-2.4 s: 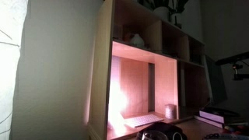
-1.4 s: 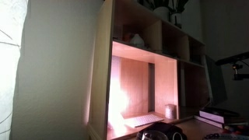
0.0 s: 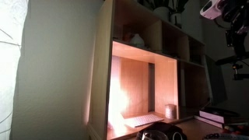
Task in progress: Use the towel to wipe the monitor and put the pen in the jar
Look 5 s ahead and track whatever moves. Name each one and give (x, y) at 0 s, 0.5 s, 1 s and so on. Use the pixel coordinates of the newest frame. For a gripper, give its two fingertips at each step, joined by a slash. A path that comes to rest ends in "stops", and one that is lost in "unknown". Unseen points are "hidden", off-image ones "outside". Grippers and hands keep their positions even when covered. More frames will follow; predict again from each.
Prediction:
gripper: (239, 55)/outside (239, 74)/outside (215, 81)/(226, 77) (201, 83)/(209, 80) (201, 83)/(209, 80) (204, 94)/(213, 94) (215, 110)/(228, 116) (220, 118)/(238, 127) (227, 125)/outside (231, 128)/outside (212, 129)/outside

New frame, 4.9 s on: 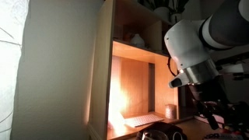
orange towel: hidden hidden hidden hidden hidden hidden hidden hidden (202, 133) (204, 125) (203, 118)
gripper: (216, 129)/outside (212, 129)/outside (212, 130)/outside (210, 134)/outside (199, 134)/outside (197, 138)/outside outside outside (190, 126)/(193, 127) (193, 105)/(196, 106) (203, 86)/(206, 87)

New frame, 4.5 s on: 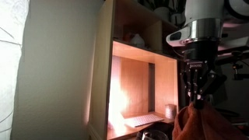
orange towel: (204, 125) (203, 119) (206, 115) (209, 111) stops
gripper: (193, 106)/(195, 107) (202, 87)/(205, 88) (209, 74)/(212, 74) (210, 73)/(212, 73) (207, 71)/(208, 71) (207, 70)/(208, 70) (207, 70)/(208, 70) (207, 71)/(208, 71) (207, 73)/(207, 73) stops

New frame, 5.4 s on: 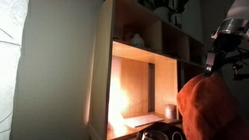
orange towel: (209, 110) (209, 112) (208, 111) (210, 111) (212, 112) (214, 115) (215, 115) (215, 116) (215, 116) (215, 112) (215, 106)
gripper: (207, 76)/(206, 75) (206, 79)/(205, 79) (203, 75)/(202, 74) (210, 75)/(209, 74) (215, 79)/(214, 78) (221, 85)/(220, 84) (220, 88)/(219, 87) (220, 88)/(218, 87) (220, 88)/(218, 87) (220, 85)/(219, 83) (221, 76)/(219, 74)

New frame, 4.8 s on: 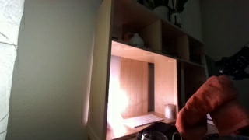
orange towel: (214, 108) (216, 103) (218, 99) (219, 97) (219, 96) (220, 96) (221, 95) (221, 101) (221, 105) (221, 93) (223, 85)
gripper: (220, 78)/(219, 77) (222, 74)/(220, 72) (224, 71)/(223, 70) (224, 71)/(222, 70) (221, 65)/(219, 64) (224, 57)/(223, 56) (227, 60)/(226, 58) (229, 76)/(227, 75) (227, 79)/(225, 78) (226, 68)/(225, 67) (233, 57)/(232, 56)

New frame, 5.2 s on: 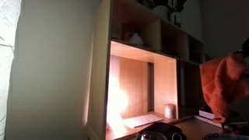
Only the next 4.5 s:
orange towel: (224, 82) (226, 91) (228, 102) (227, 108) (227, 110) (227, 110) (228, 114) (230, 123) (231, 125) (231, 125)
gripper: (236, 56)/(235, 55) (237, 61)/(236, 60) (237, 73)/(236, 72) (236, 82)/(235, 81) (235, 84)/(234, 83) (235, 84)/(234, 83) (236, 84)/(234, 83) (241, 86)/(232, 80) (241, 84)/(230, 78) (239, 82)/(228, 78)

